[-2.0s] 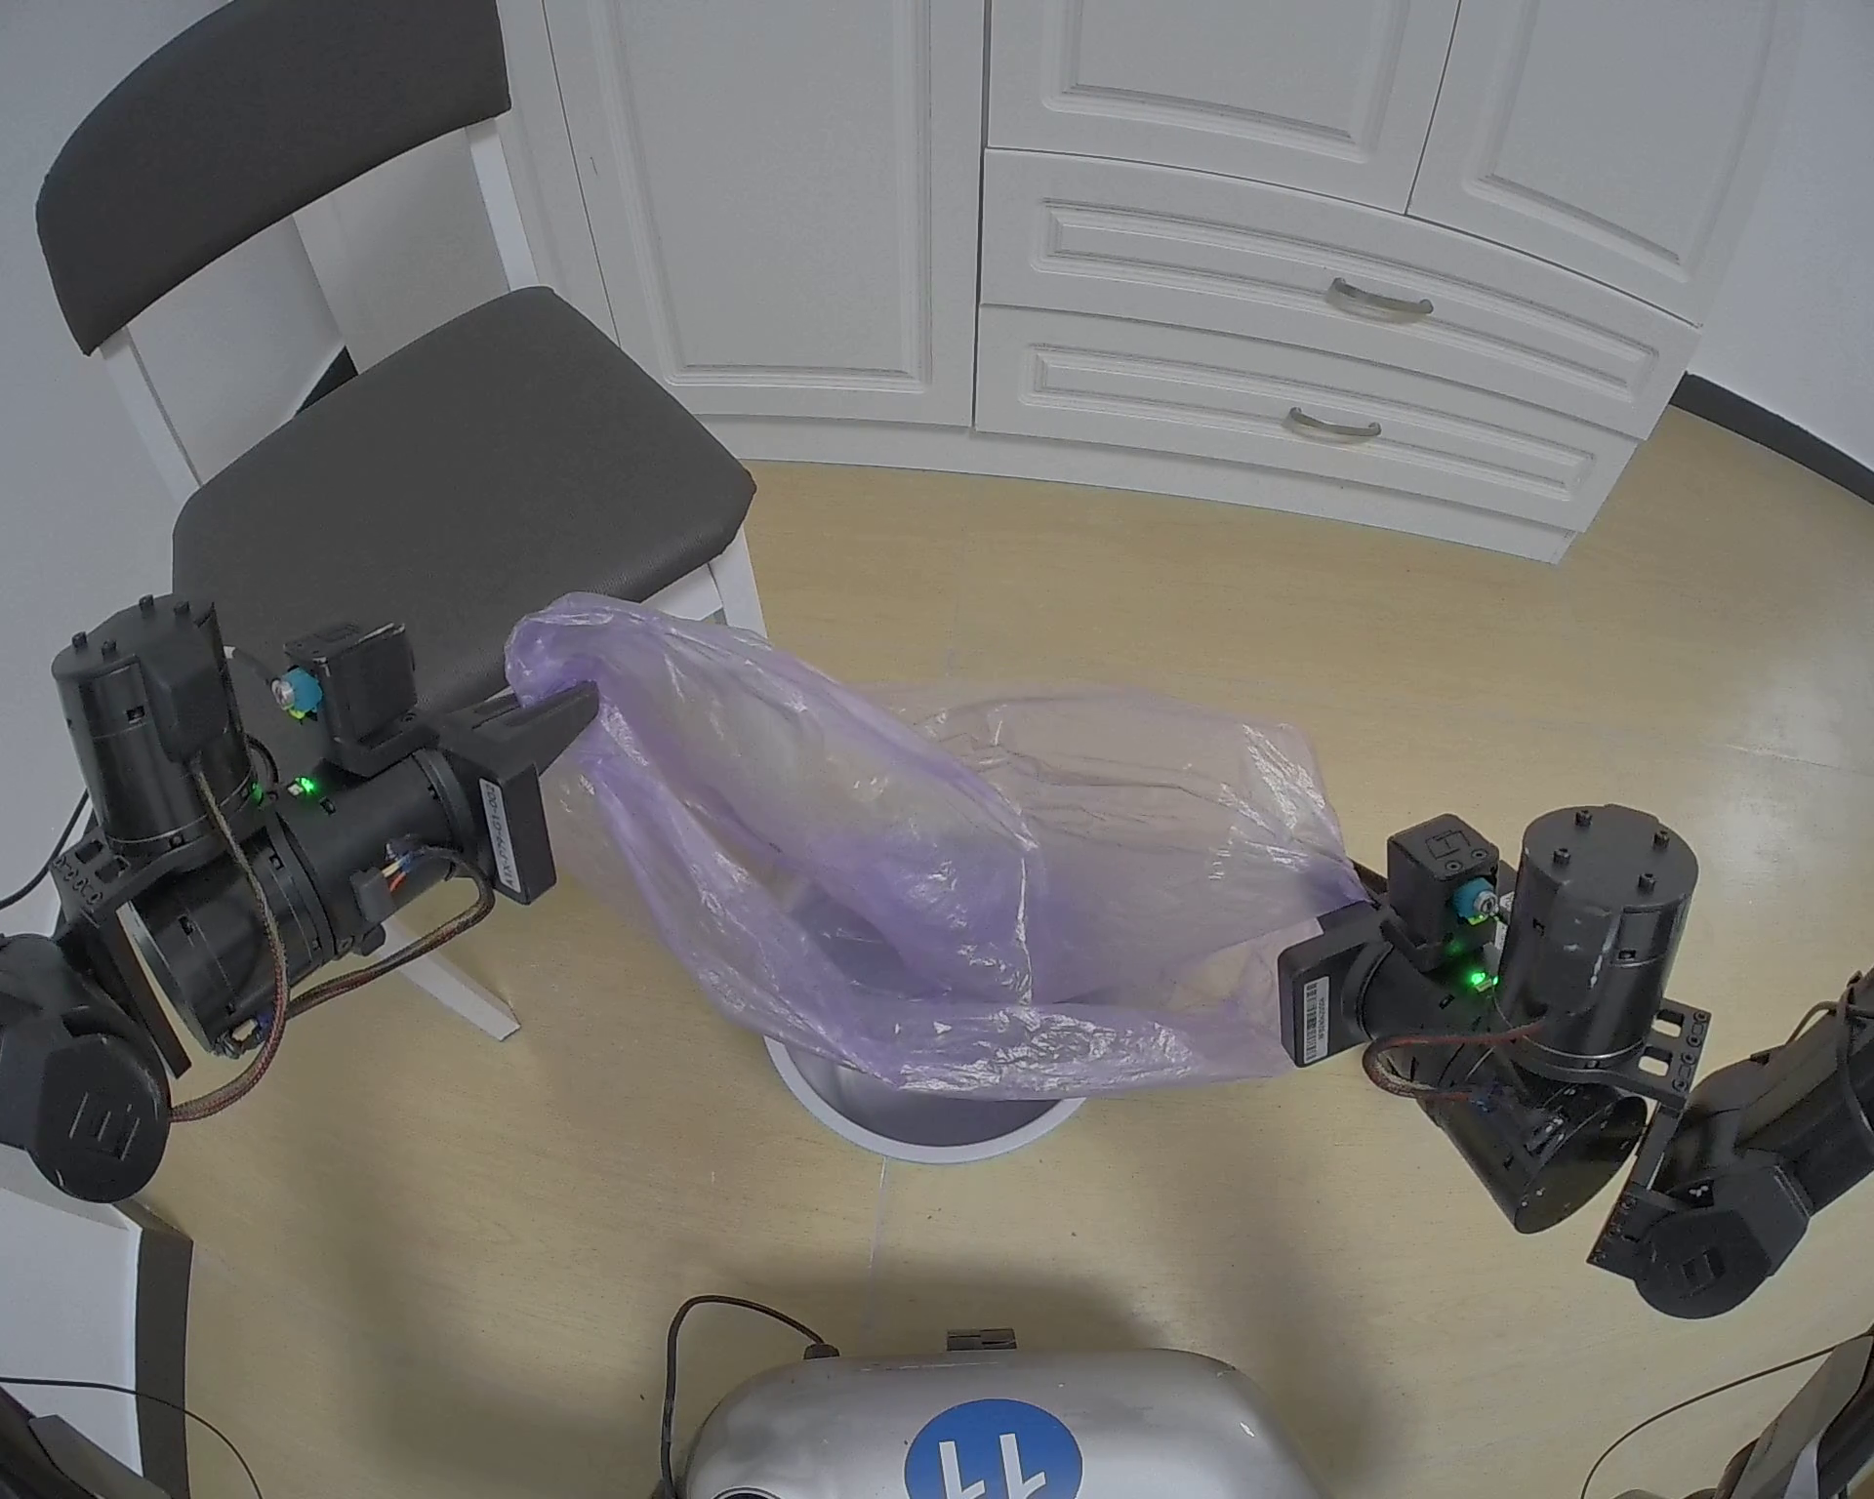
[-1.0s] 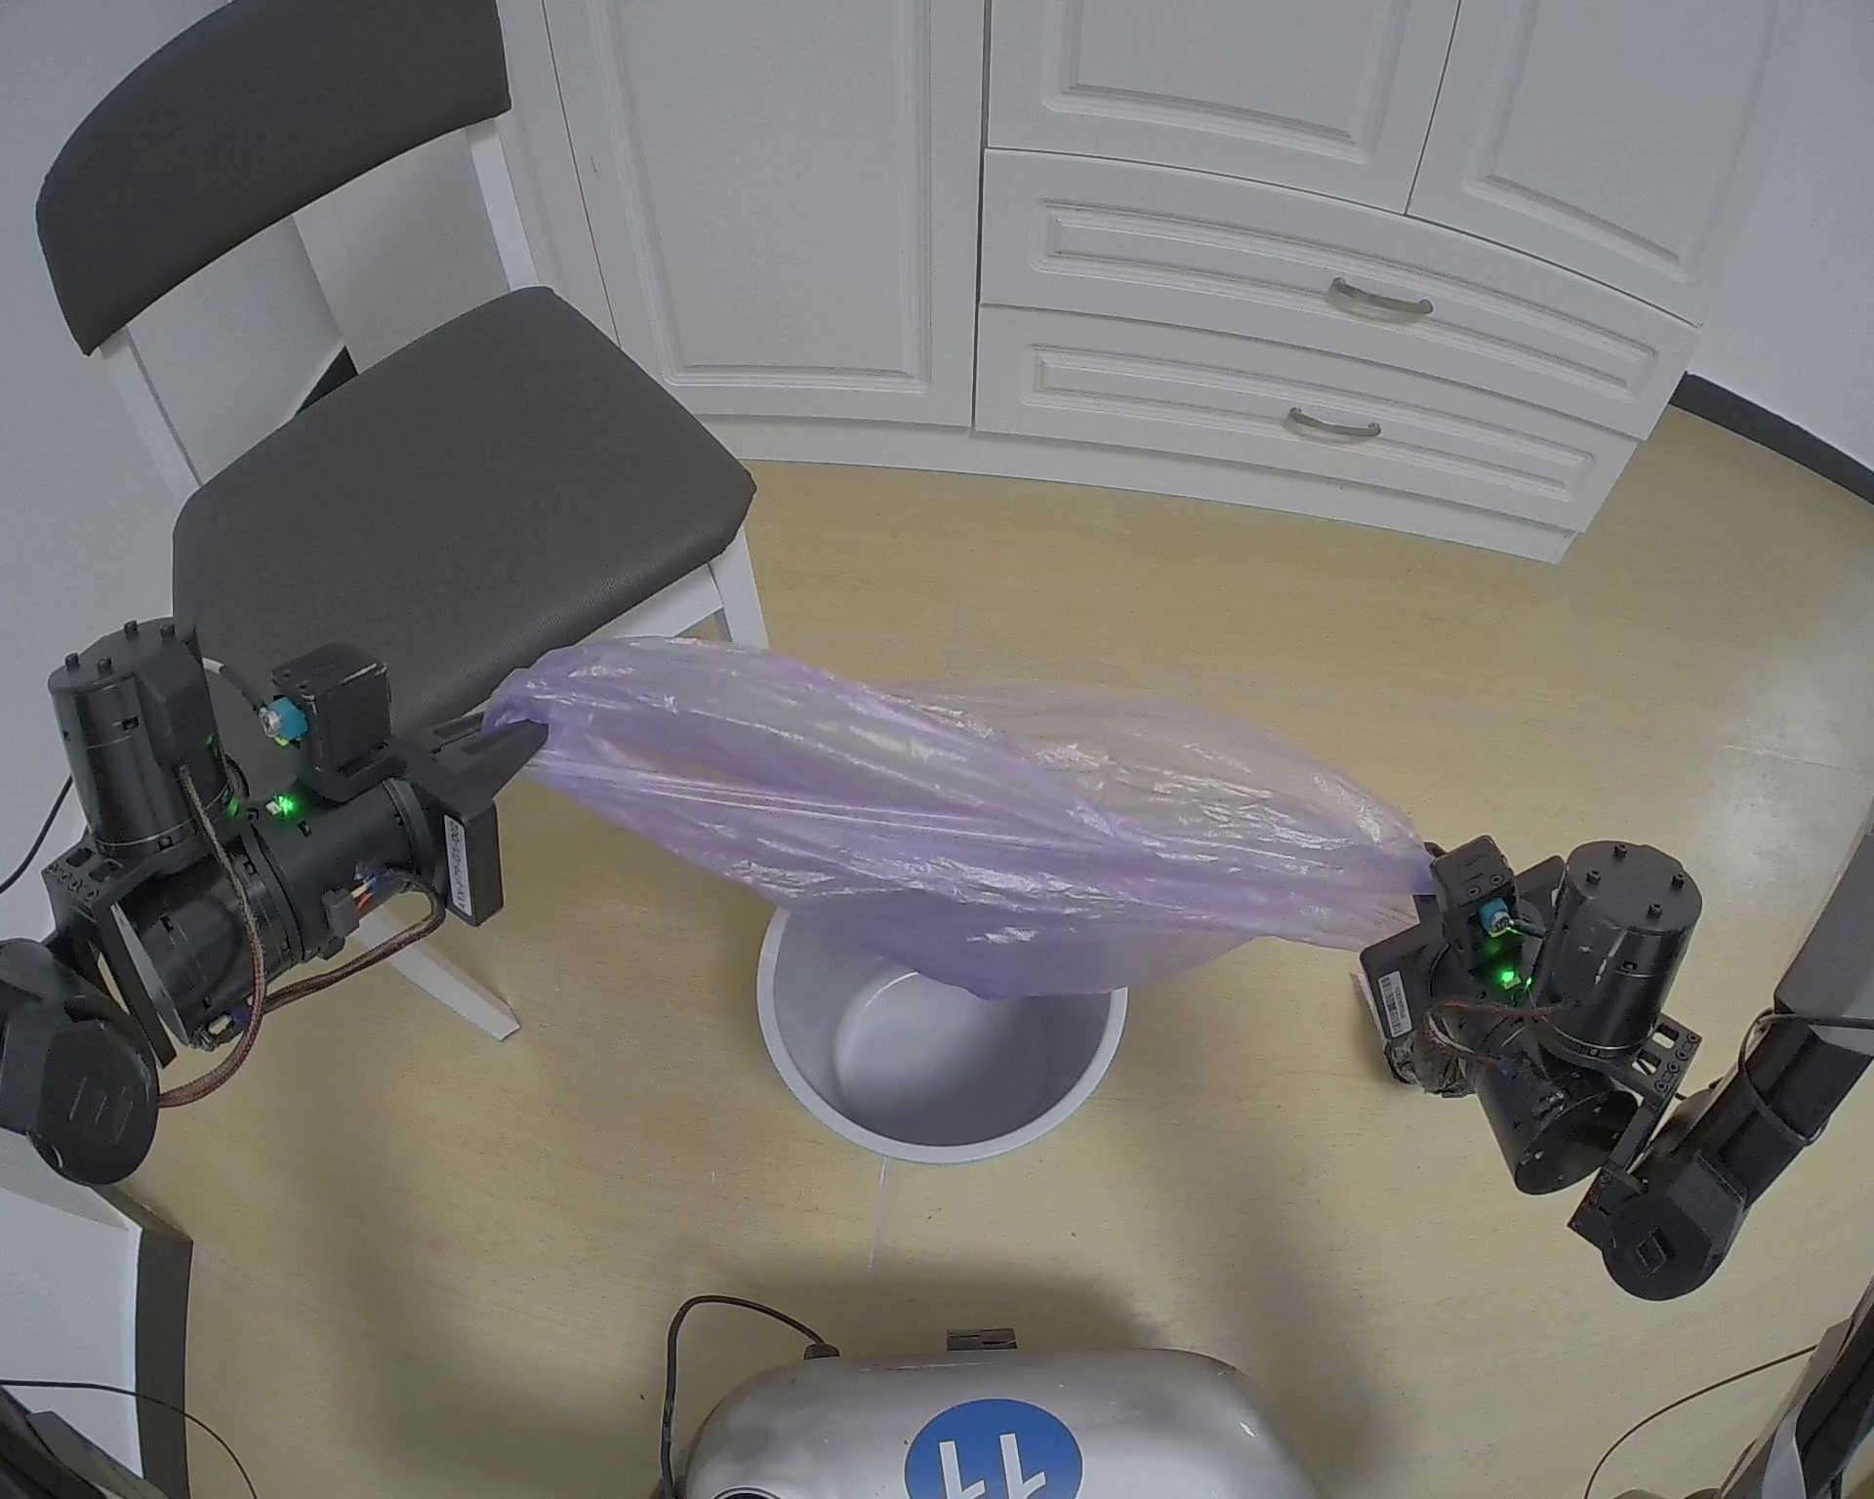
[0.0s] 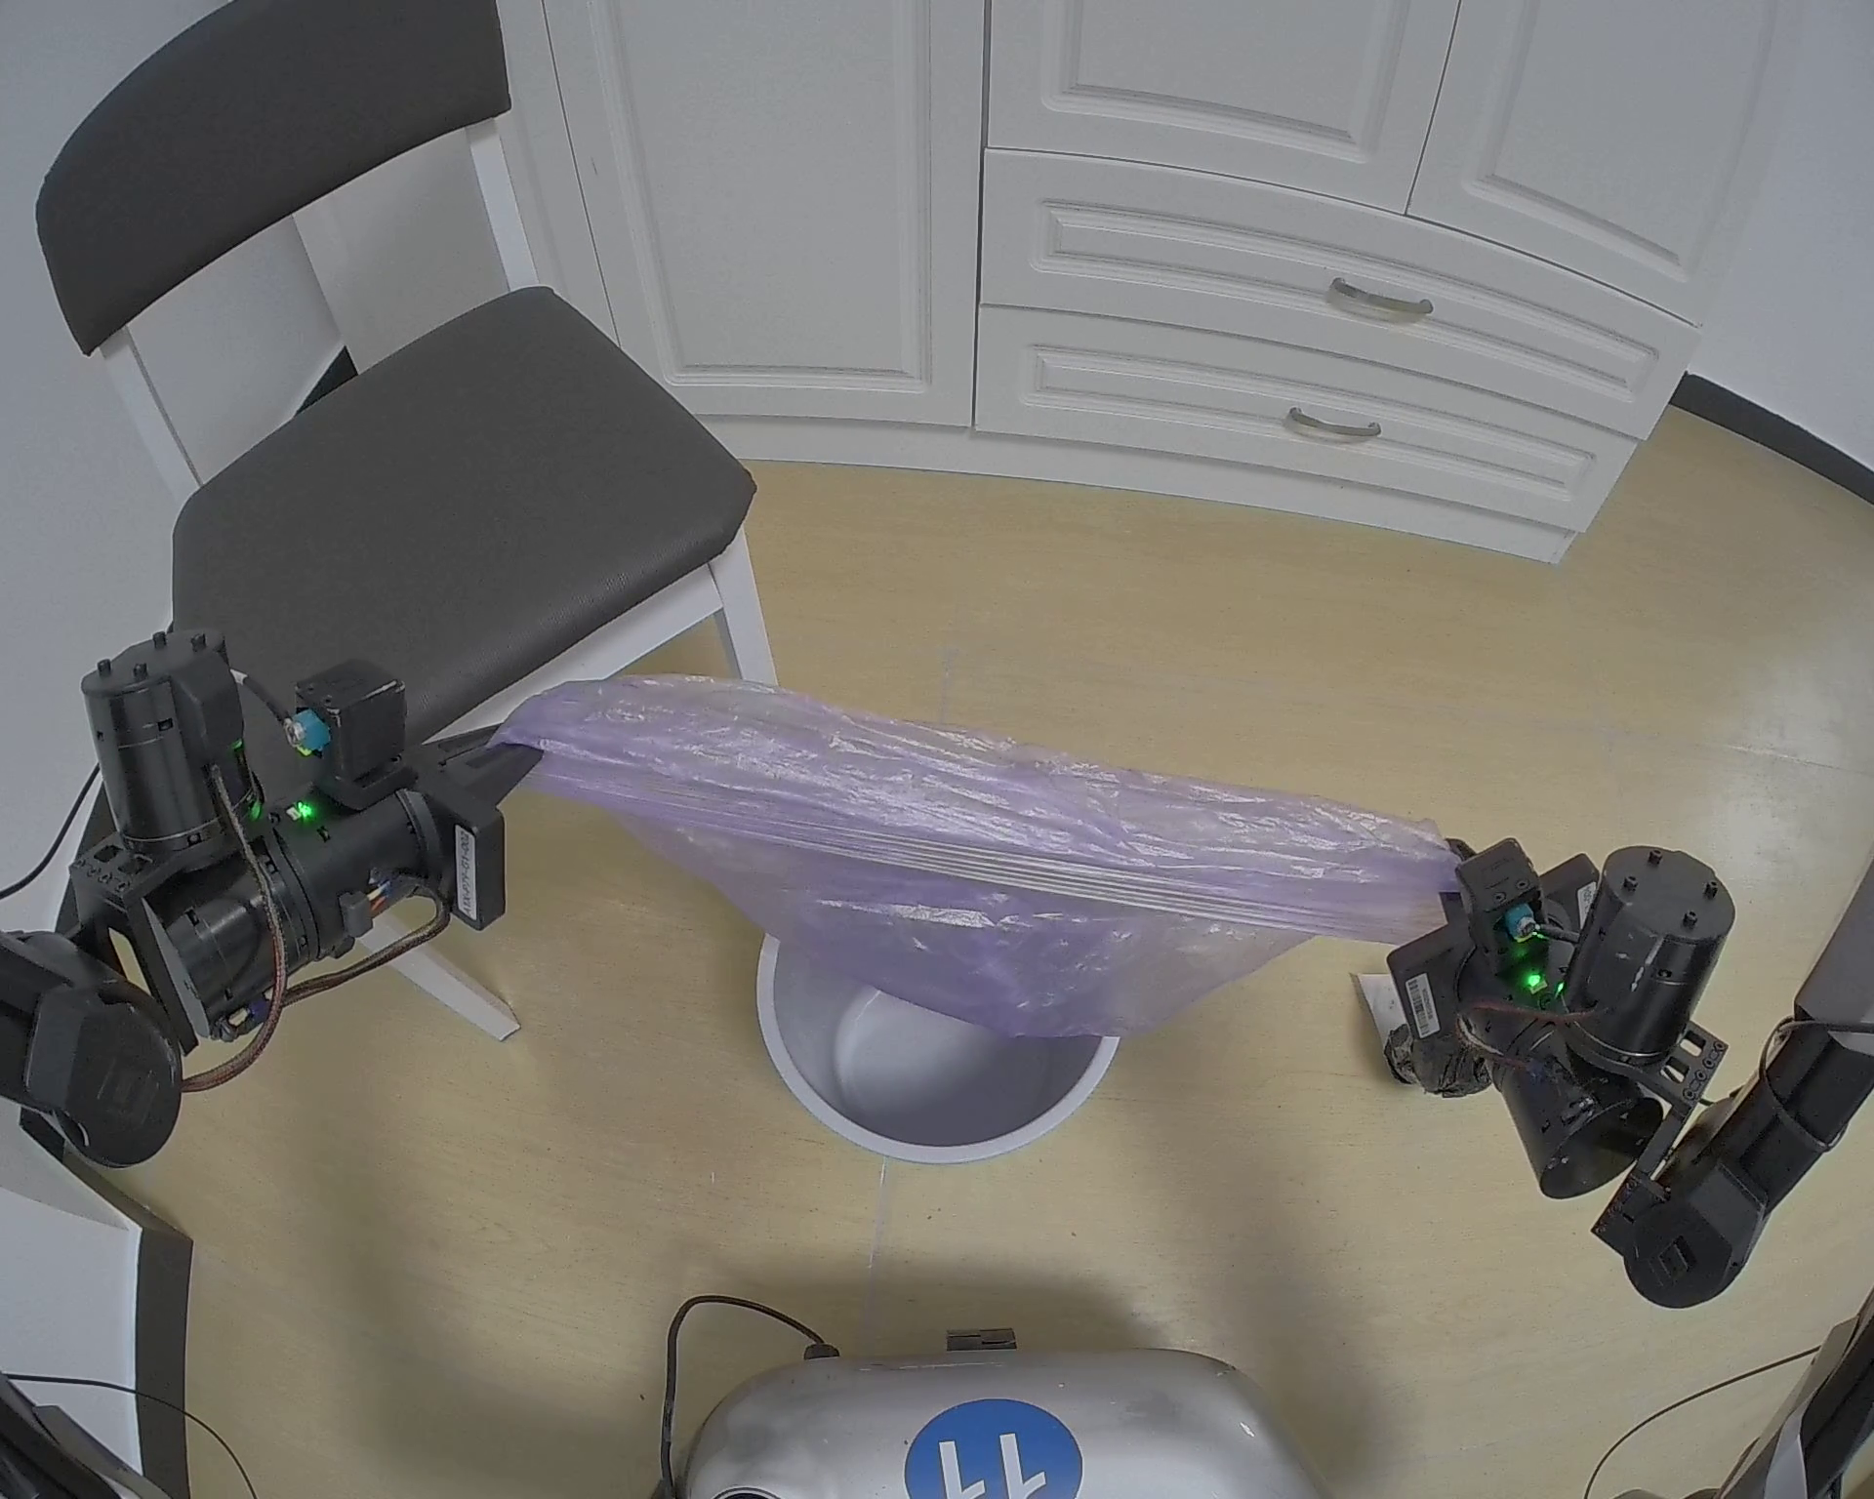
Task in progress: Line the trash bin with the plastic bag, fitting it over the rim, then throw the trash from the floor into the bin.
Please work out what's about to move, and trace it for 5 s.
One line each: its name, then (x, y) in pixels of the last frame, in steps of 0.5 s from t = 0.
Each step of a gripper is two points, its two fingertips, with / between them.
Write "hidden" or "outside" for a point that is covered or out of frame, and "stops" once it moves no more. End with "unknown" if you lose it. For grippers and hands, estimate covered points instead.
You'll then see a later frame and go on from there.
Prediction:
purple plastic bag: (975, 852) (981, 872) (995, 922) (1010, 972) (1012, 1004) (993, 1002) (983, 992) (980, 972) (977, 953) (976, 940) (979, 954)
robot's left gripper: (522, 733)/(530, 737) (694, 725)/(704, 731) (814, 815)/(824, 822) (837, 872)/(847, 879) (846, 907)/(856, 914) (816, 876)/(825, 882) (798, 861)/(806, 865) (707, 865)/(714, 868) (674, 887)/(681, 891) (655, 895)/(662, 899) (650, 905)/(657, 910)
robot's right gripper: (1449, 855)/(1456, 851) (1382, 813)/(1390, 810) (1280, 818)/(1290, 815) (1257, 858)/(1266, 854) (1248, 899)/(1257, 895) (1217, 906)/(1225, 902) (1204, 866)/(1212, 863) (1203, 784)/(1211, 783) (1263, 797)/(1270, 796) (1344, 880)/(1350, 877) (1379, 928)/(1385, 925)

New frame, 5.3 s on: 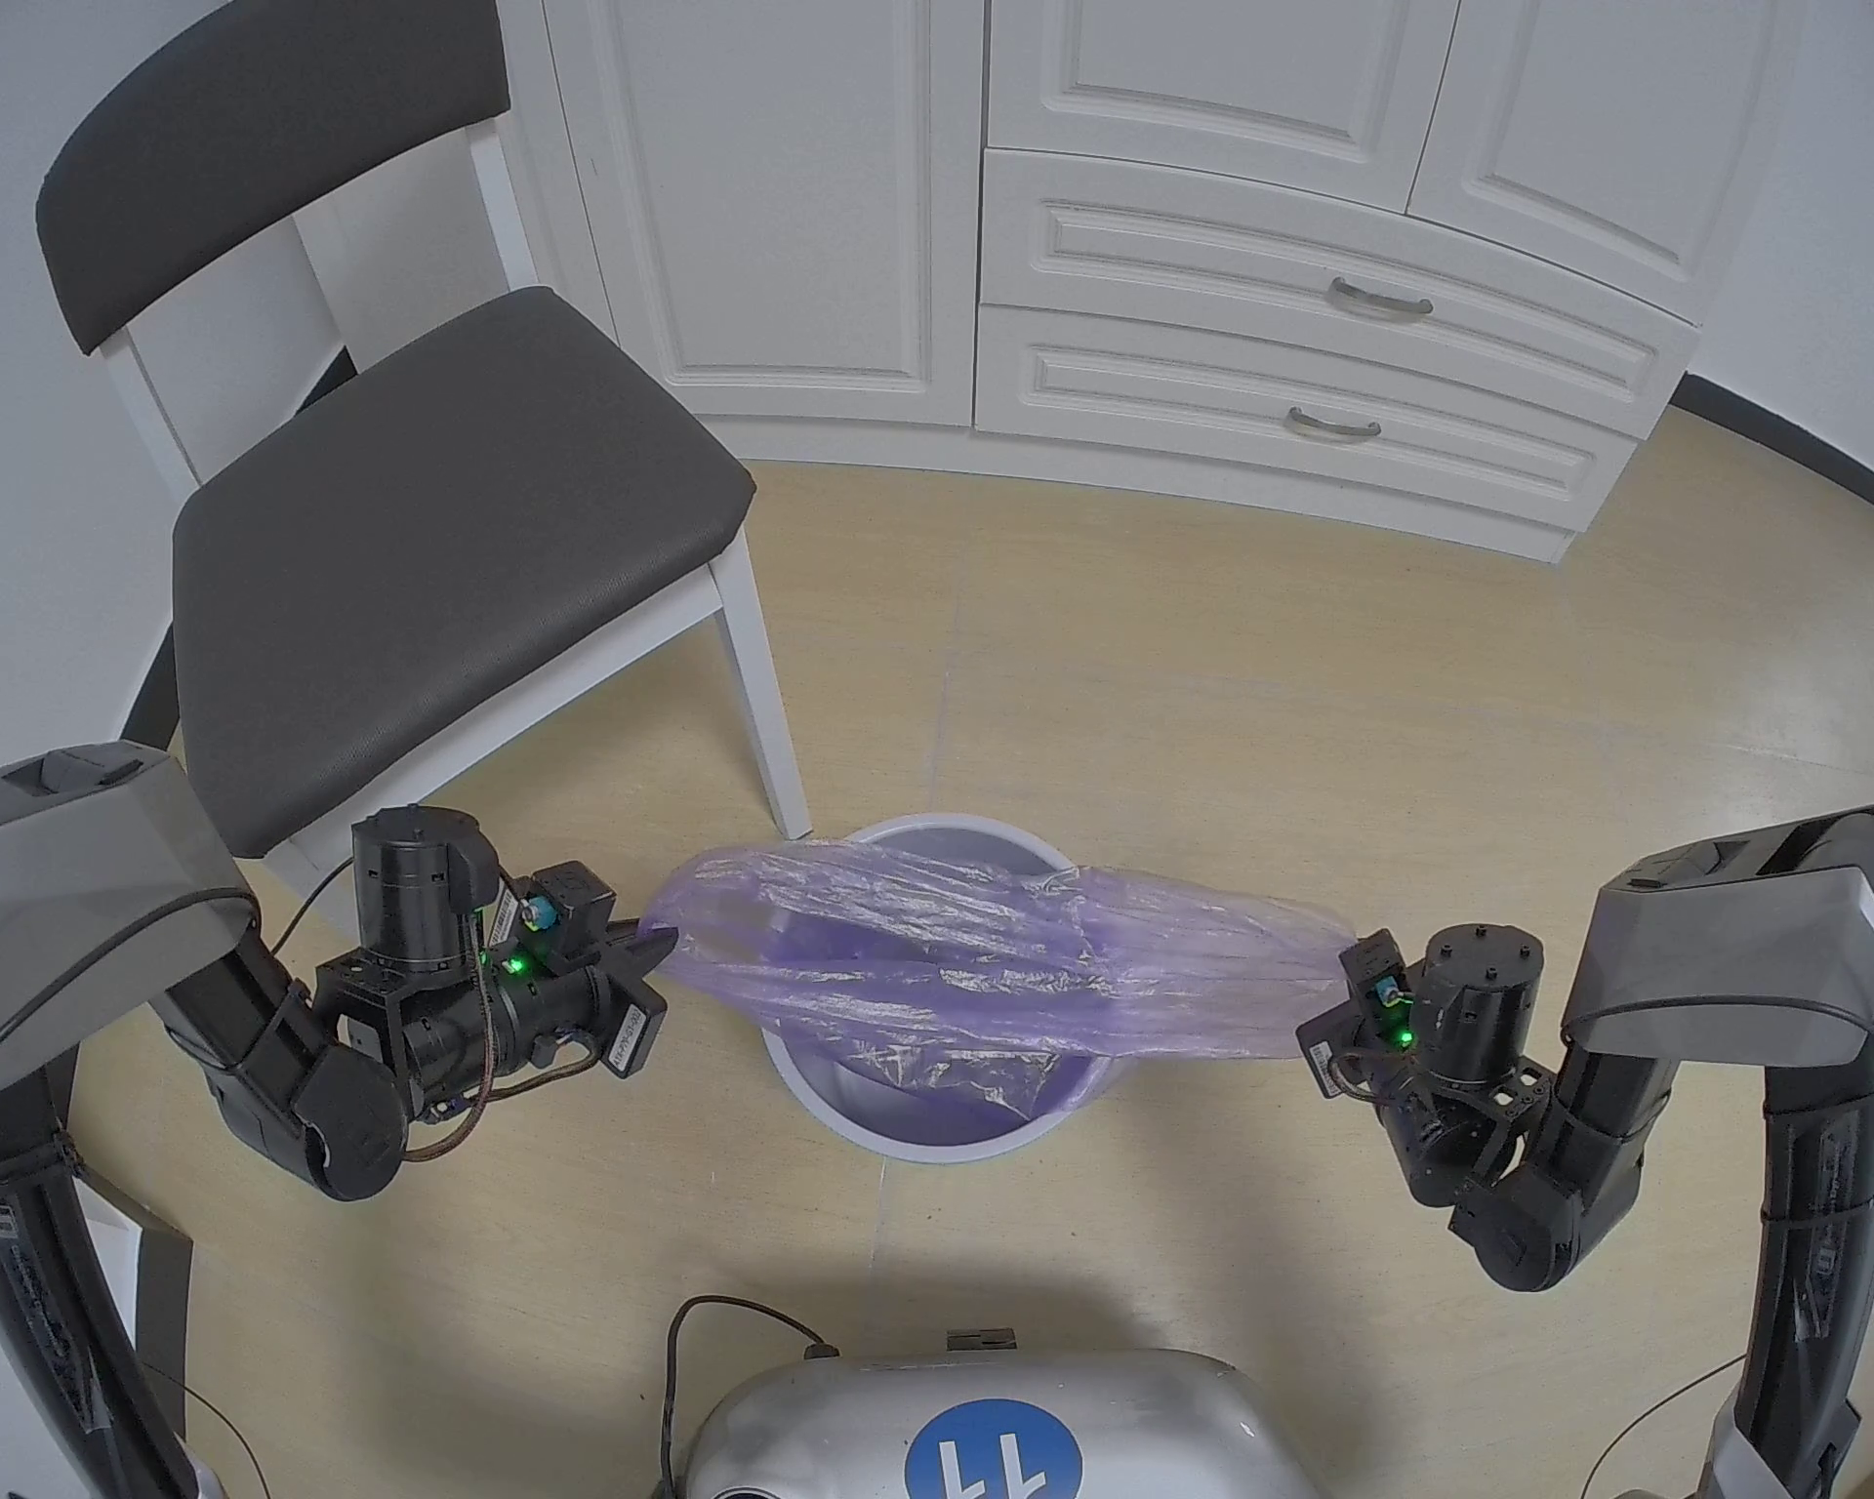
purple plastic bag: (981, 963) (946, 946) (925, 964) (907, 977) (904, 970) (901, 964) (907, 958) (928, 958) (947, 970) (961, 1000) (965, 1043)
robot's left gripper: (664, 930)/(671, 936) (644, 913)/(651, 919) (645, 890)/(652, 896) (703, 950)/(710, 956) (672, 902)/(679, 908) (694, 920)/(701, 926) (692, 927)/(699, 933) (659, 907)/(666, 913) (654, 923)/(661, 928) (651, 936)/(657, 941) (630, 979)/(636, 986)
robot's right gripper: (1354, 952)/(1360, 949) (1258, 900)/(1265, 898) (1134, 811)/(1142, 811) (1077, 876)/(1084, 876) (1017, 885)/(1023, 887) (1058, 859)/(1065, 861) (1112, 805)/(1119, 806) (1200, 877)/(1207, 876) (1271, 954)/(1277, 951) (1299, 1015)/(1304, 1010) (1302, 1081)/(1308, 1075)

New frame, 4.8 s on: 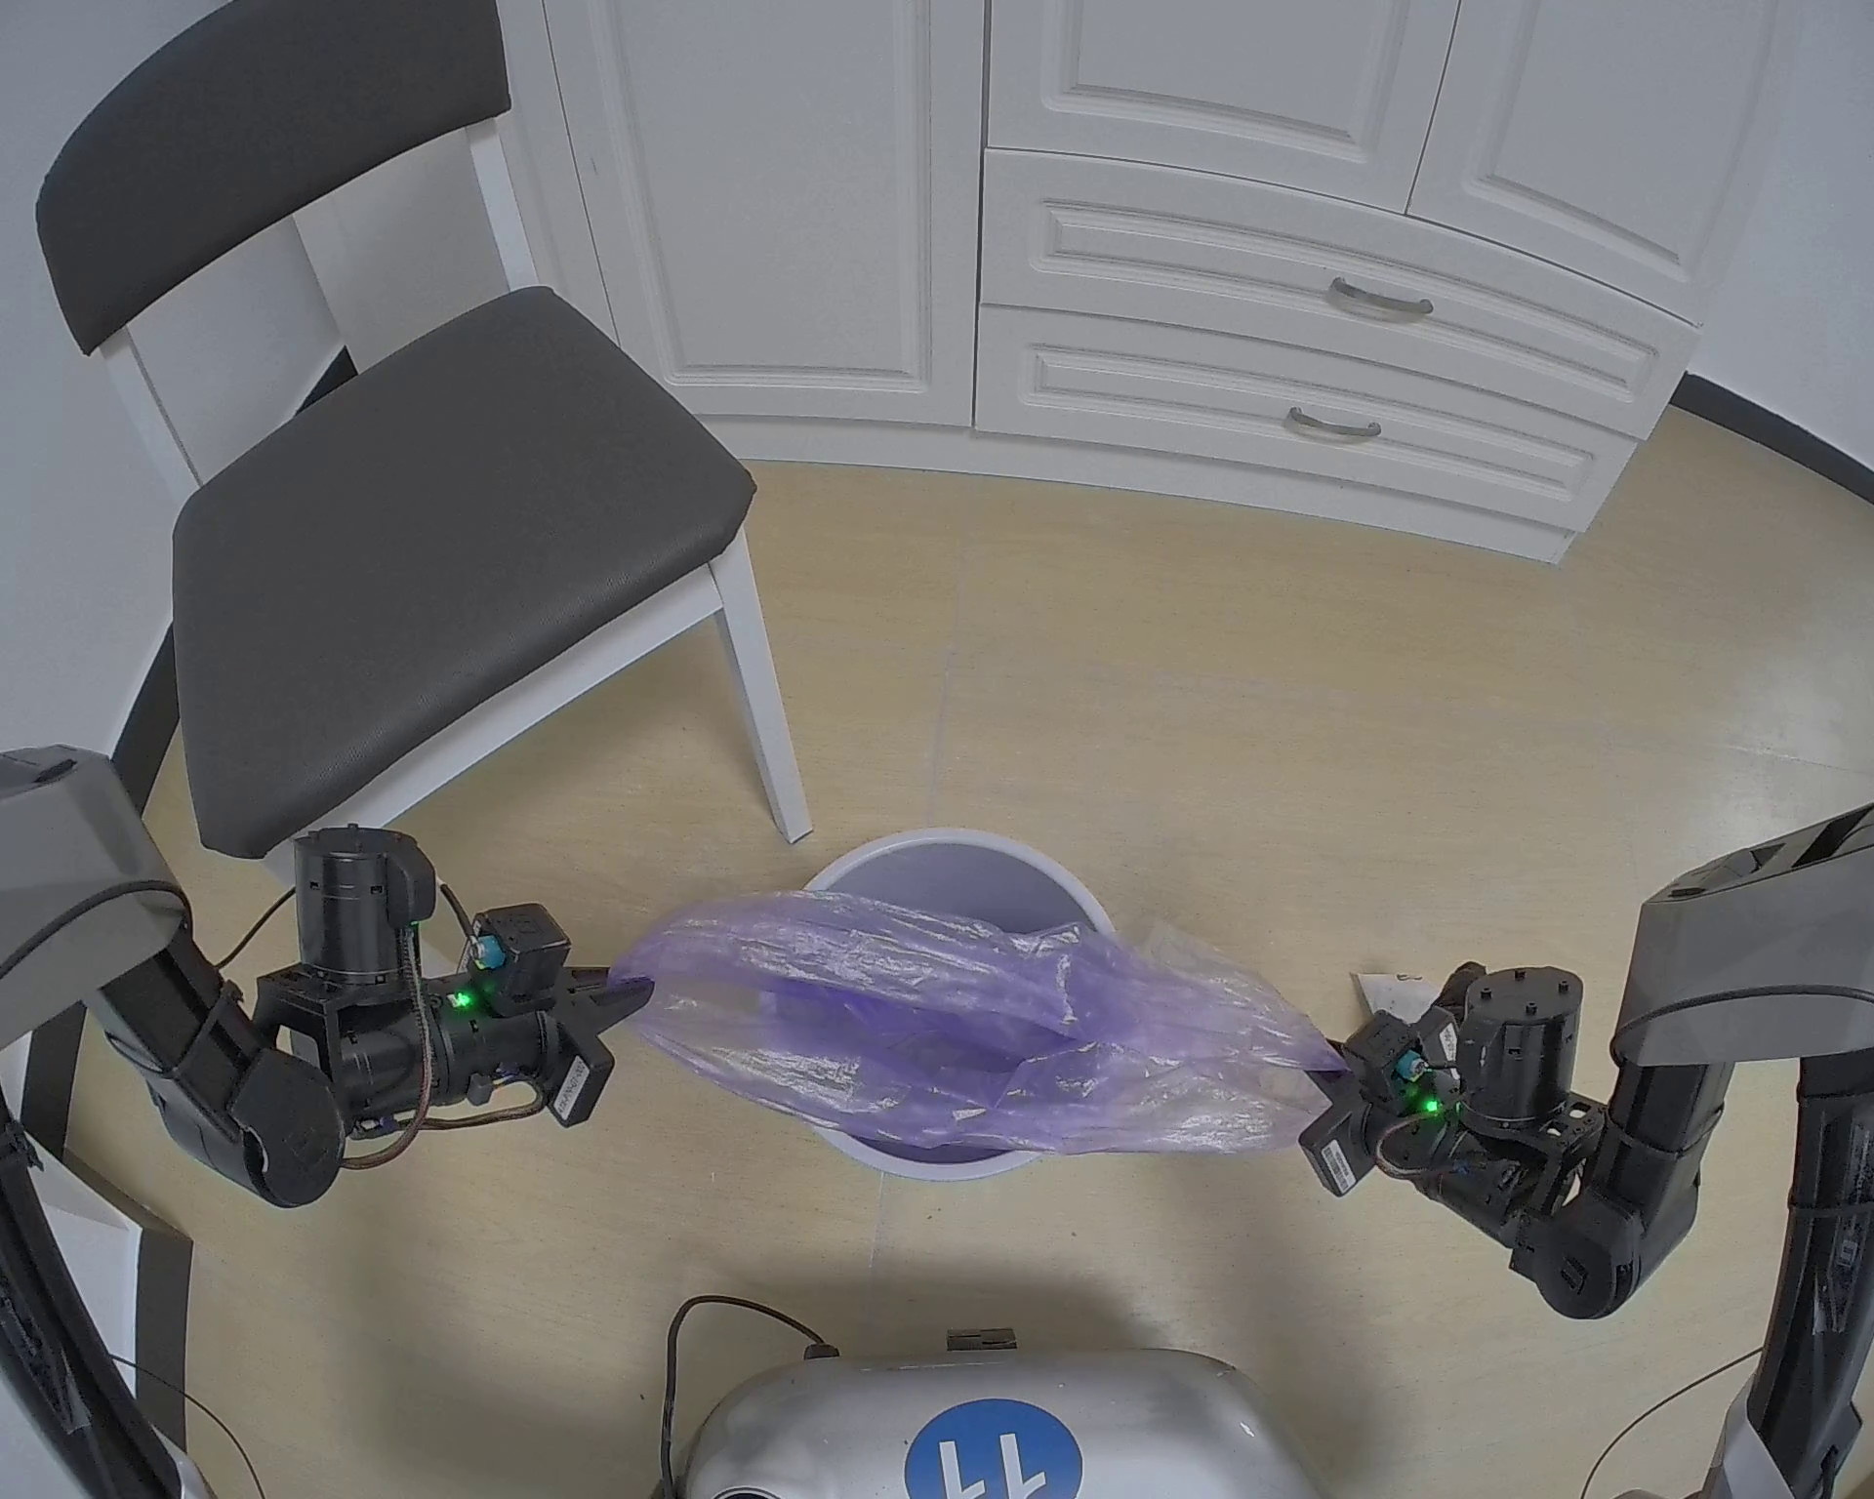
purple plastic bag: (966, 1028) (963, 1066) (953, 1087) (942, 1063) (937, 1051) (937, 1066) (937, 1080) (941, 1097) (944, 1110) (941, 1112) (959, 1124)
robot's left gripper: (643, 982)/(648, 988) (617, 992)/(622, 999) (616, 1017)/(622, 1024) (640, 989)/(645, 995) (645, 950)/(650, 956) (644, 1004)/(649, 1010) (626, 1003)/(631, 1009) (627, 1009)/(632, 1016) (631, 1022)/(637, 1028) (608, 1029)/(613, 1035) (611, 1047)/(616, 1053)
robot's right gripper: (1306, 1057)/(1311, 1051) (1307, 1130)/(1312, 1123) (1287, 1179)/(1292, 1172) (1254, 1108)/(1259, 1102) (1218, 1105)/(1224, 1100) (1243, 1148)/(1249, 1143) (1241, 1164)/(1246, 1159) (1193, 1216)/(1288, 1113) (1177, 1218)/(1267, 1112) (1216, 1173)/(1314, 1076) (1288, 1212)/(1325, 1125)

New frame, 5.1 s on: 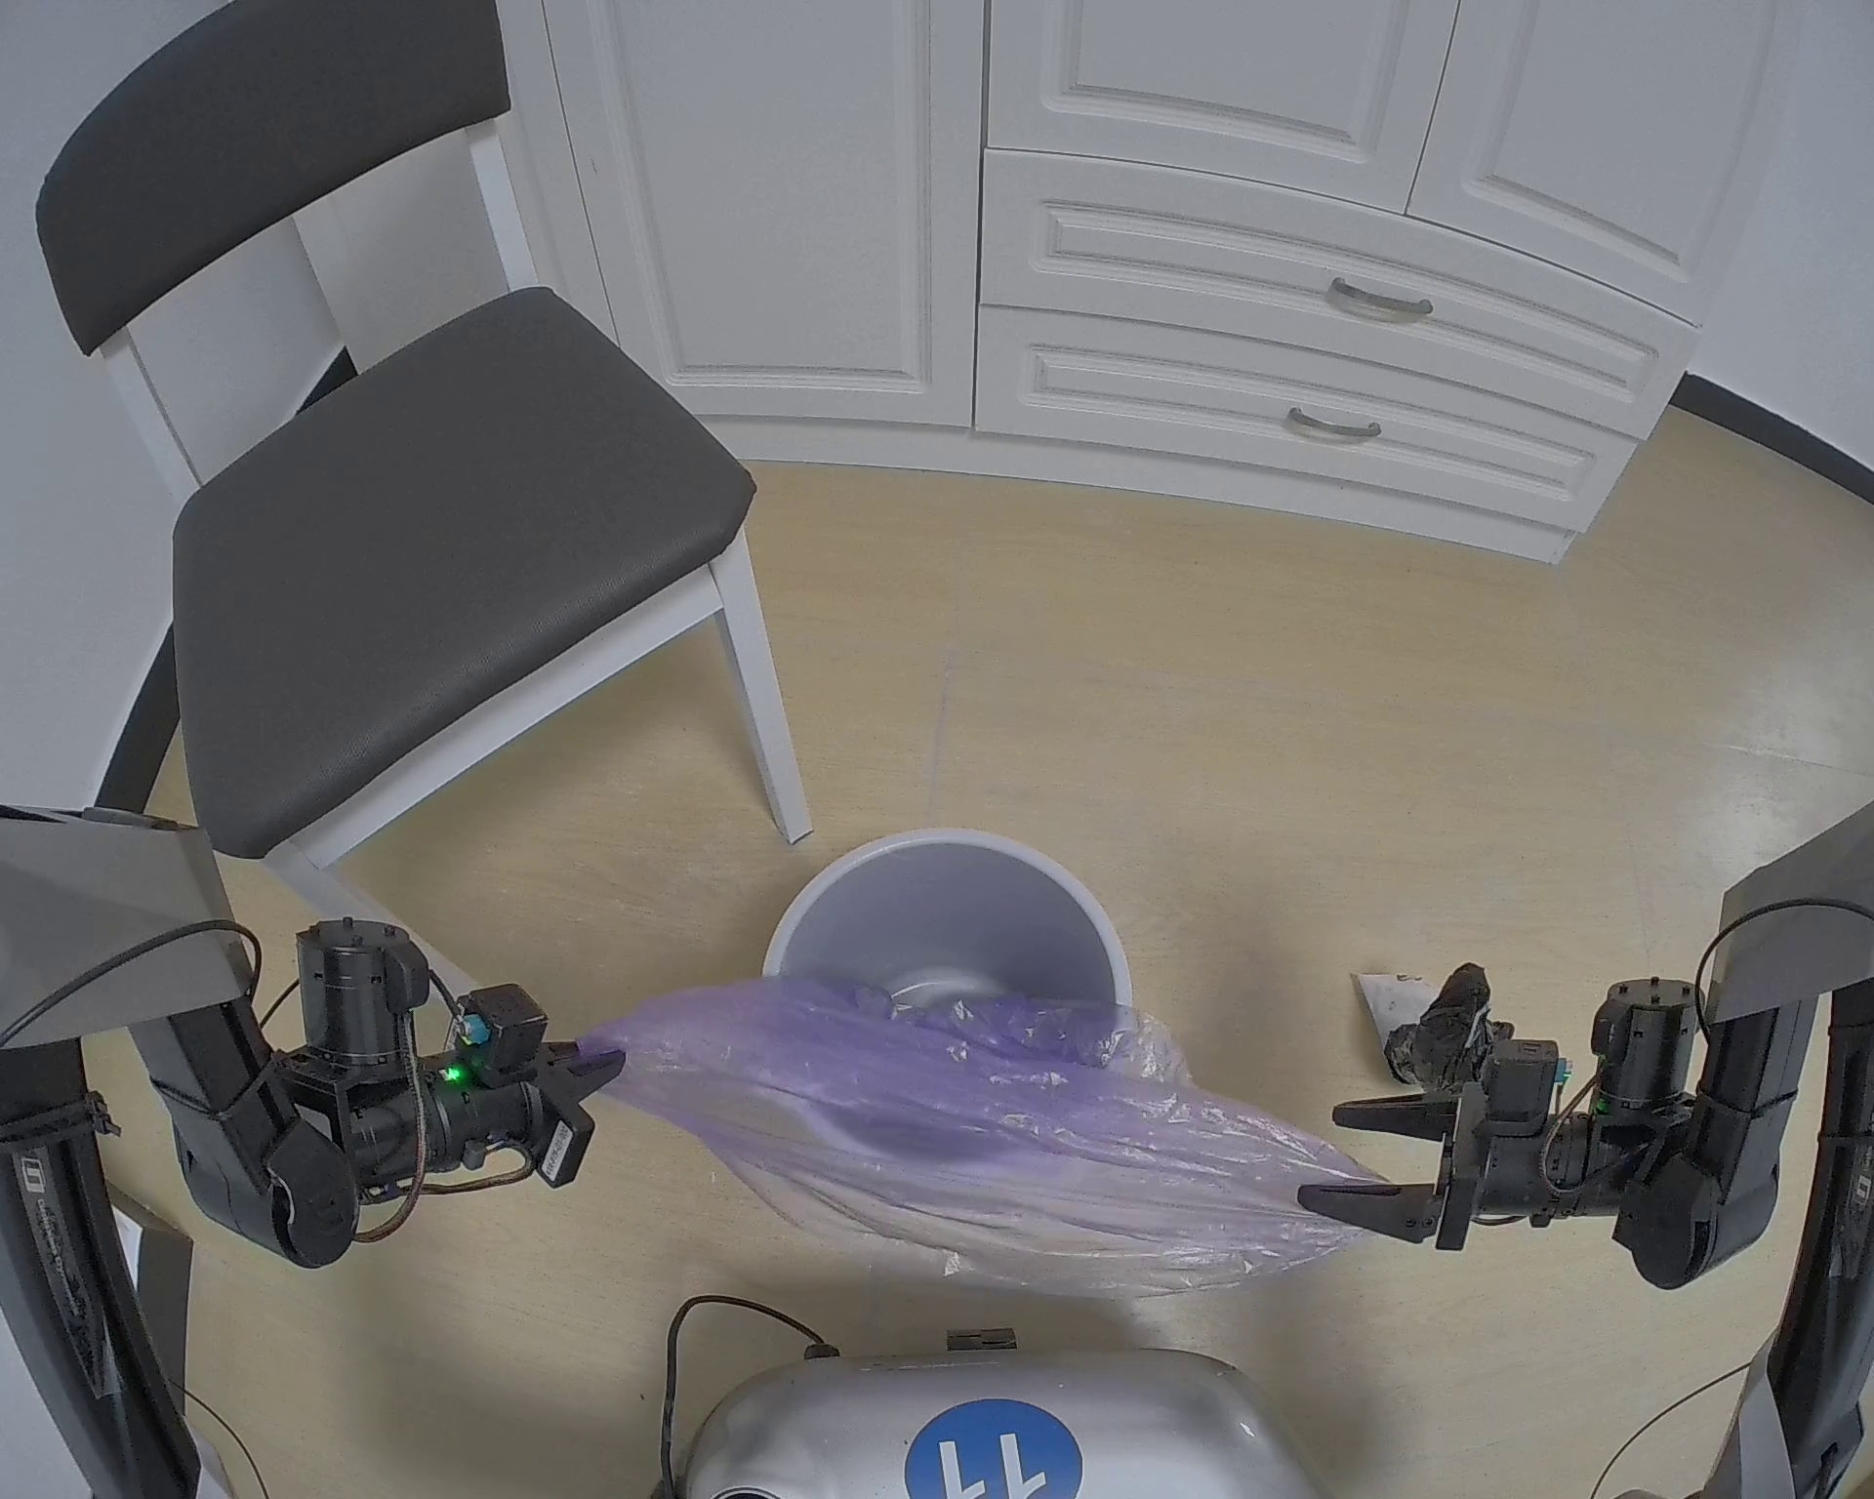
robot's left gripper: (613, 1054)/(619, 1060) (613, 1064)/(618, 1070) (603, 1050)/(608, 1055) (610, 1038)/(616, 1044) (643, 994)/(650, 997) (641, 982)/(648, 984) (560, 977)/(675, 1004) (524, 1031)/(630, 1108) (514, 1040)/(619, 1116) stops
robot's right gripper: (1306, 1204)/(1339, 1125) (1332, 1191)/(1363, 1123) (1409, 1111)/(1442, 1056) (1390, 1042)/(1453, 999) (1251, 943)/(1382, 884) (1202, 896)/(1310, 759) (1037, 876)/(1155, 694) (938, 1028)/(1028, 836) (910, 1152)/(978, 976) (891, 1177)/(948, 1015) (866, 1150)/(924, 999)

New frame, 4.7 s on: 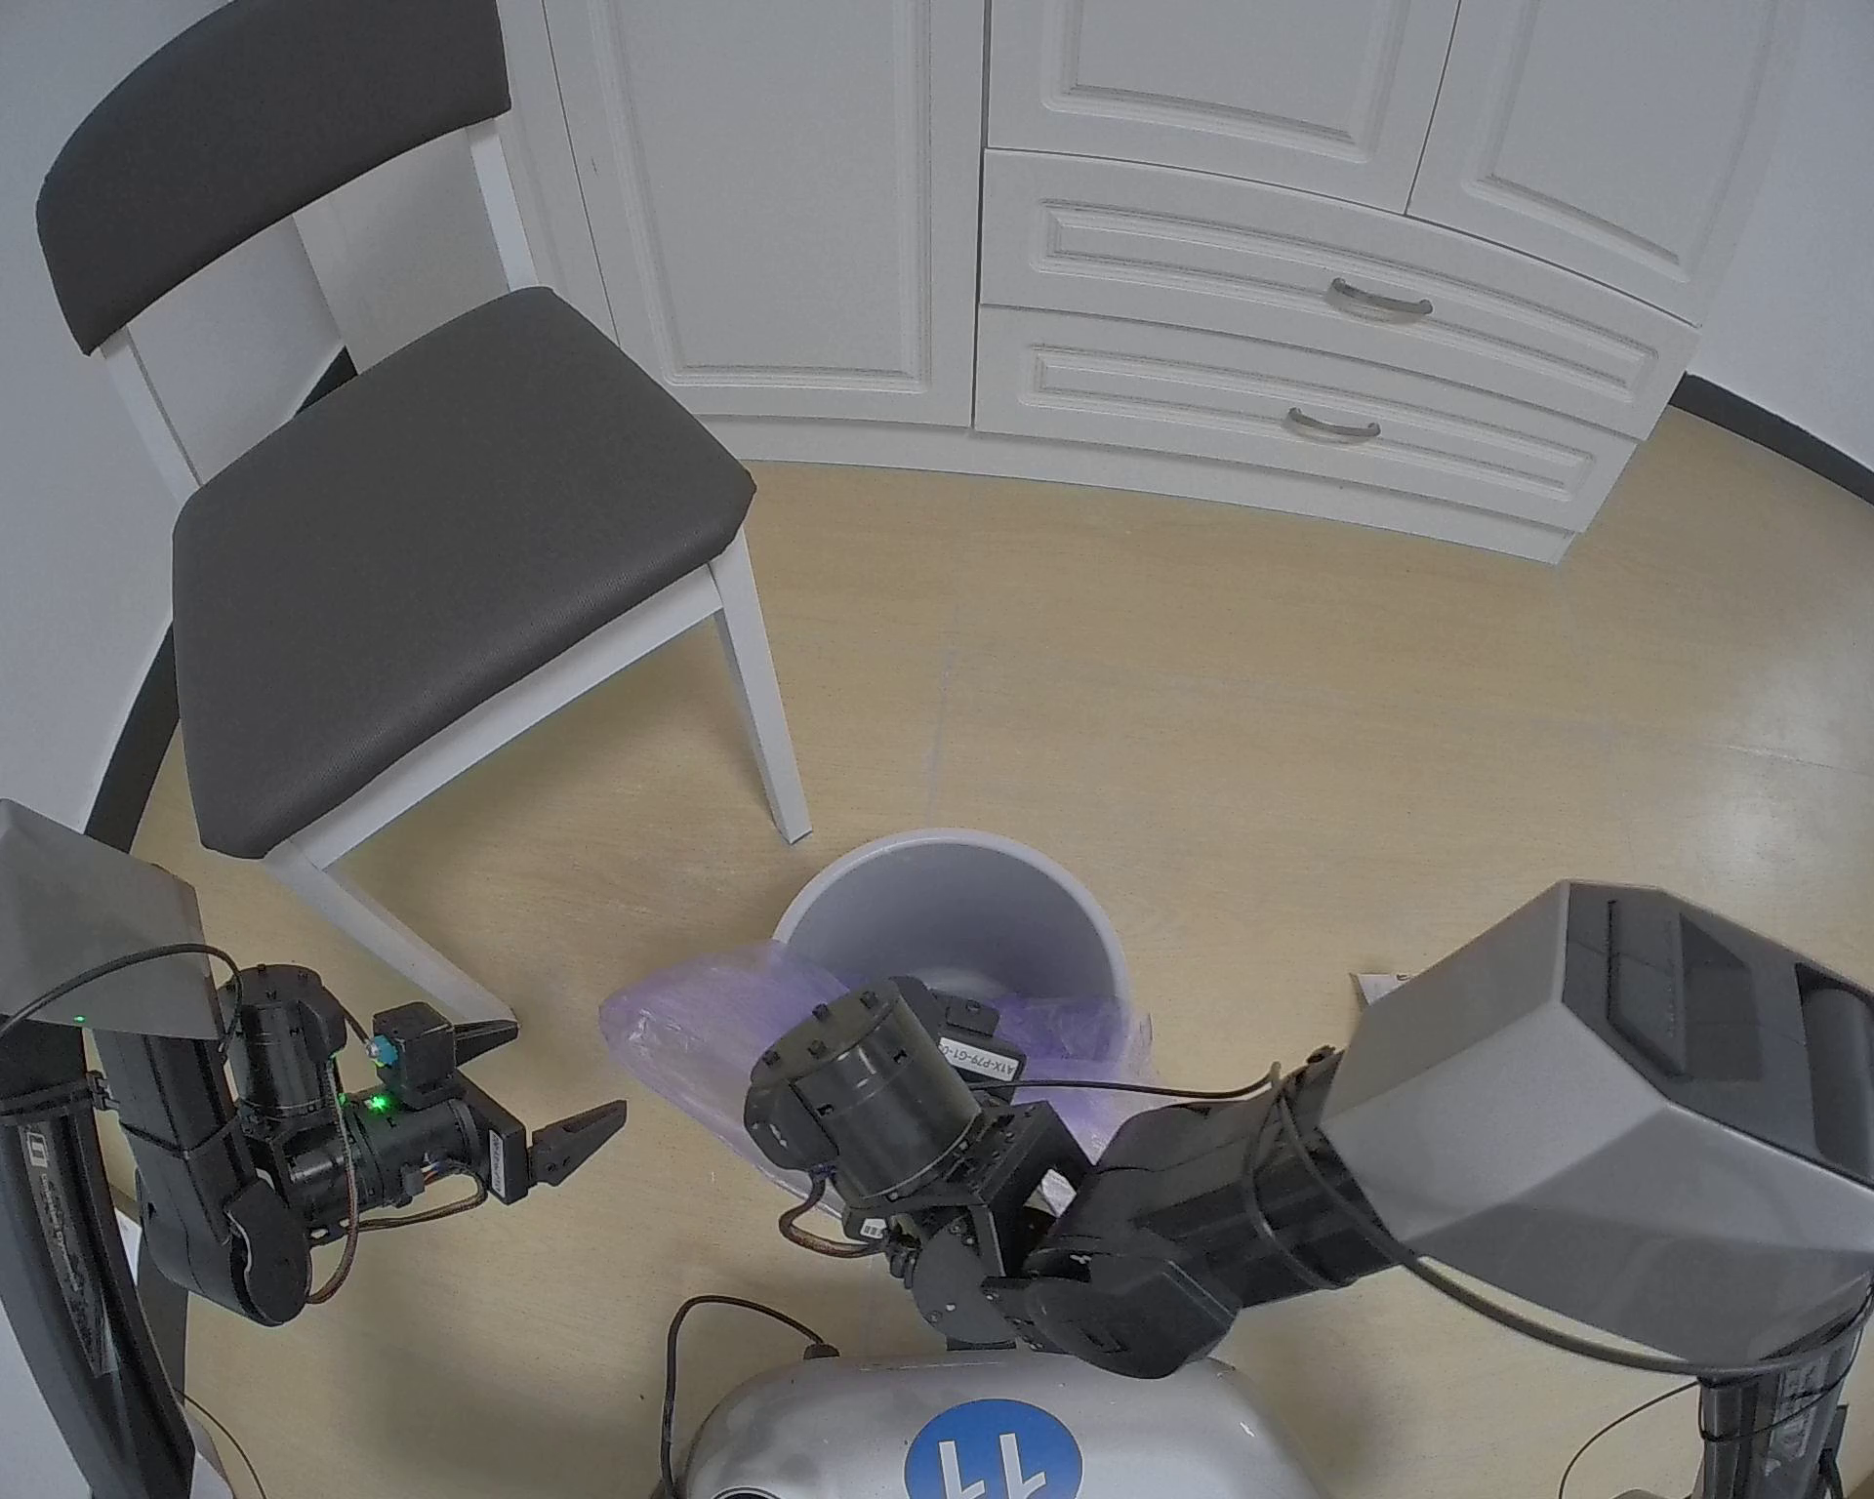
purple plastic bag: (946, 1118) (941, 1118) (937, 1110) (946, 1046) (955, 1000) (966, 979) (988, 949) (980, 955) (966, 969) stops
robot's left gripper: (512, 1034)/(617, 1108) (508, 1032)/(614, 1107) (510, 1034)/(615, 1108) (495, 1024)/(601, 1097) (494, 1022)/(600, 1095) (496, 1024)/(601, 1098) (493, 1023)/(599, 1097) (496, 1028)/(601, 1101) (507, 1030)/(613, 1093) (617, 1024)/(742, 1071) (734, 977)/(892, 988)
robot's right gripper: (877, 1163)/(934, 1006) (874, 1118)/(931, 979) (902, 995)/(906, 987) (942, 833)/(947, 826) (1008, 799)/(1013, 793) (1037, 755)/(1042, 749) (1093, 710)/(1097, 703) (1015, 756)/(1095, 626) (1041, 864)/(1176, 760) (1035, 932)/(1203, 927) (1056, 993)/(1203, 977)

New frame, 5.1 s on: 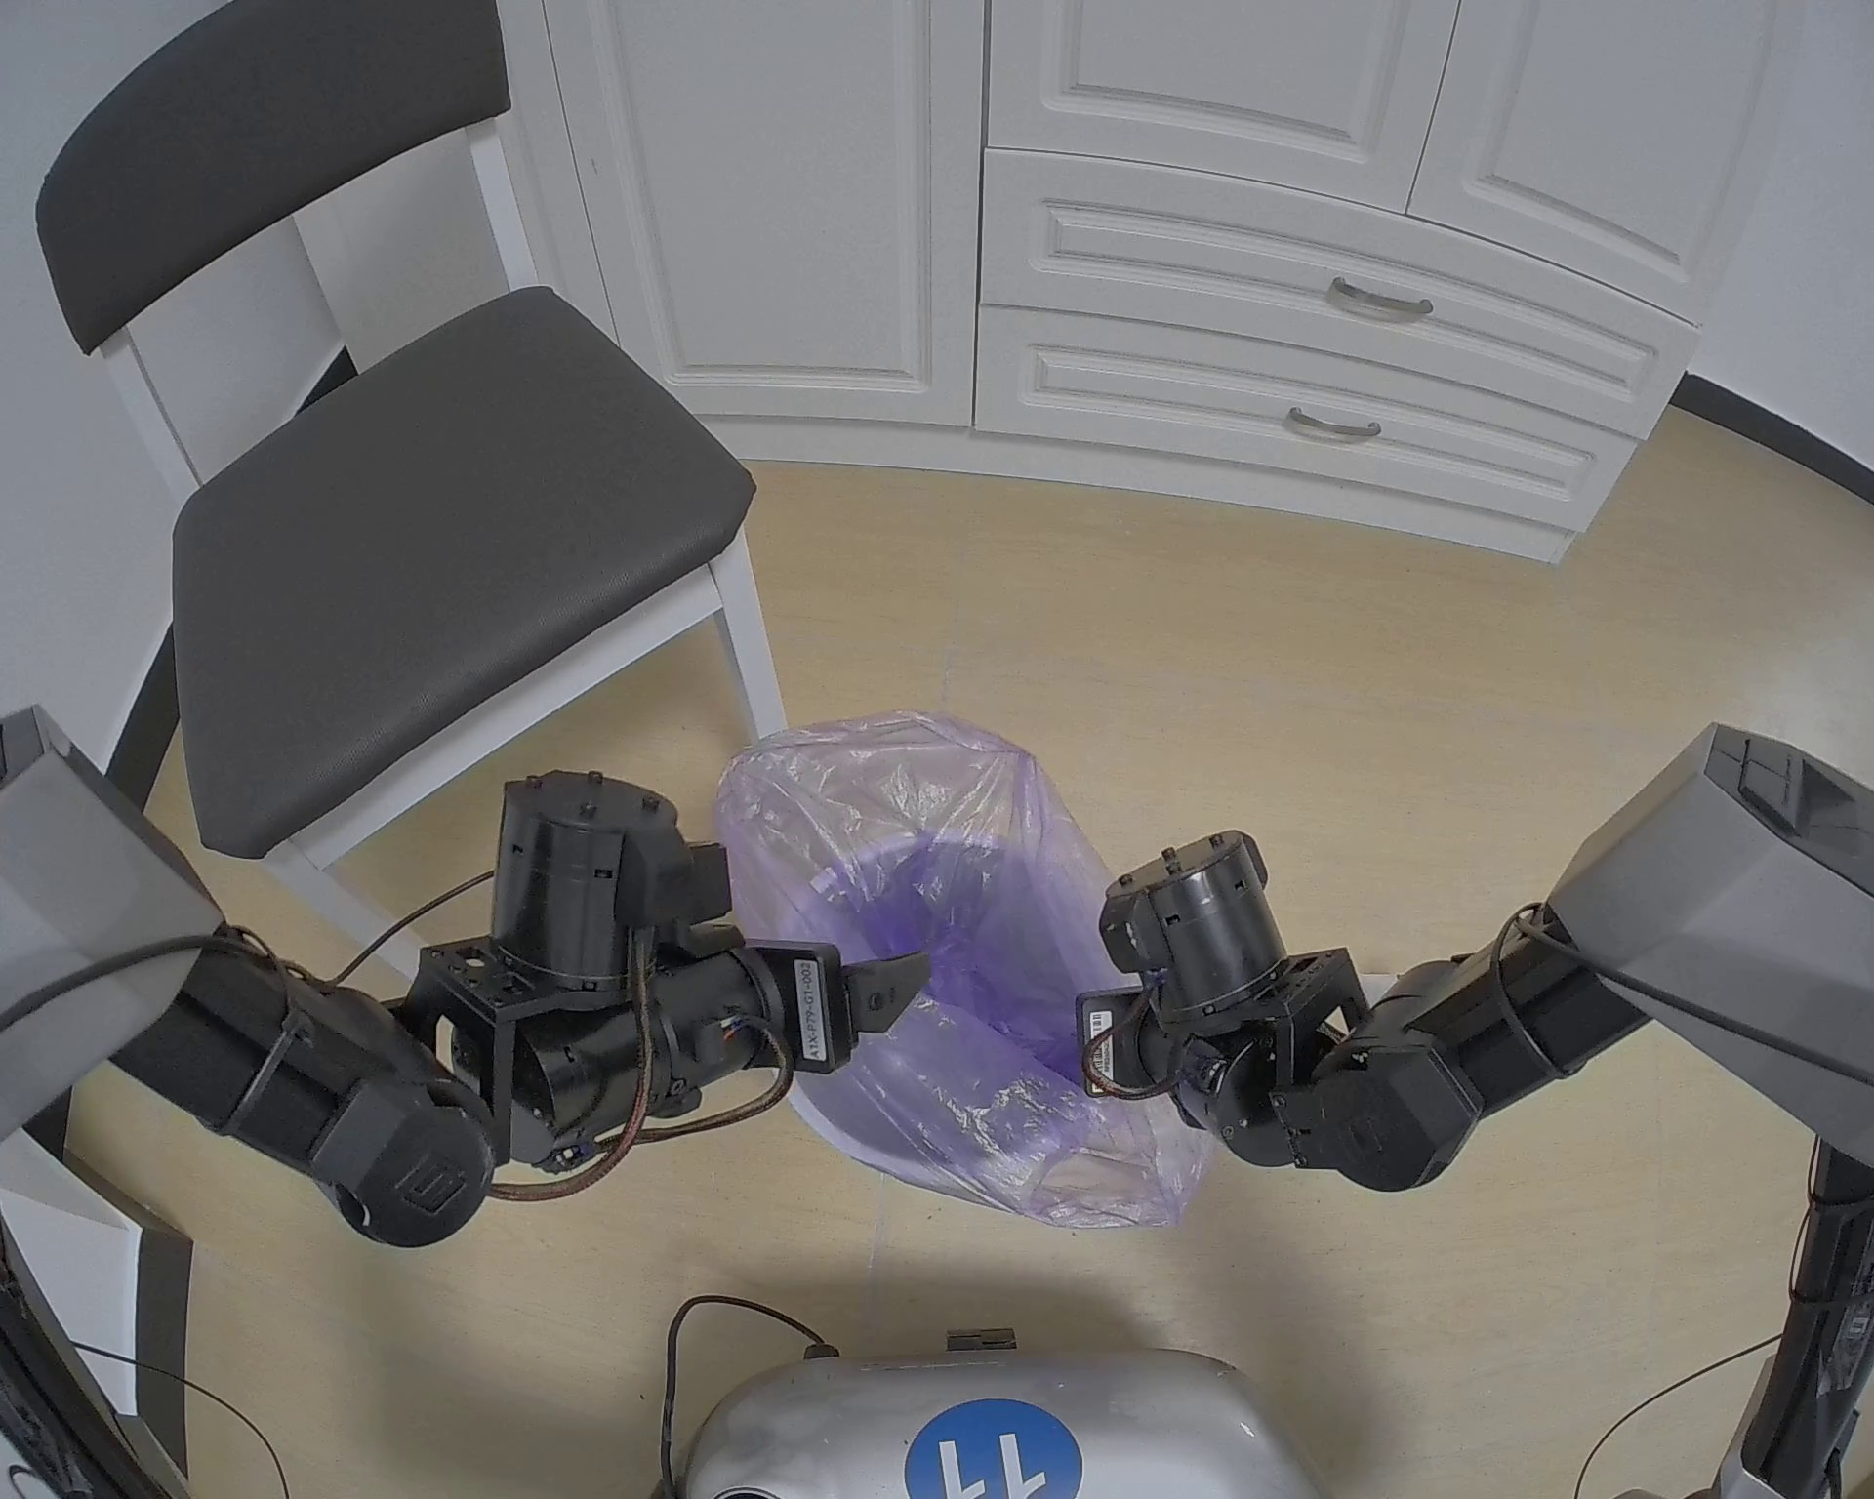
purple plastic bag: (966, 969) (963, 966) (960, 964) (958, 970) (948, 983) (940, 994) (935, 1003) (950, 986) (945, 996) stops
robot's left gripper: (758, 951)/(919, 959) (756, 961)/(917, 971) (763, 952)/(922, 974) (796, 989)/(906, 1010) (804, 1057)/(813, 1059) (763, 1122)/(773, 1124) (801, 1173)/(810, 1176) (854, 1166)/(863, 1167) (854, 1216)/(863, 1218) (865, 1215)/(918, 1227) (832, 1171)/(1010, 1216)
robot's right gripper: (1102, 1008)/(1183, 997) (1136, 987)/(1144, 986) (1144, 980)/(1152, 979) (1164, 972)/(1172, 971) (1172, 968)/(1180, 966) (1176, 965)/(1183, 963) (1169, 892)/(1176, 891) (1189, 832)/(1196, 833) (1183, 836)/(1190, 837) (1101, 825)/(1235, 843) (1119, 864)/(1266, 855)

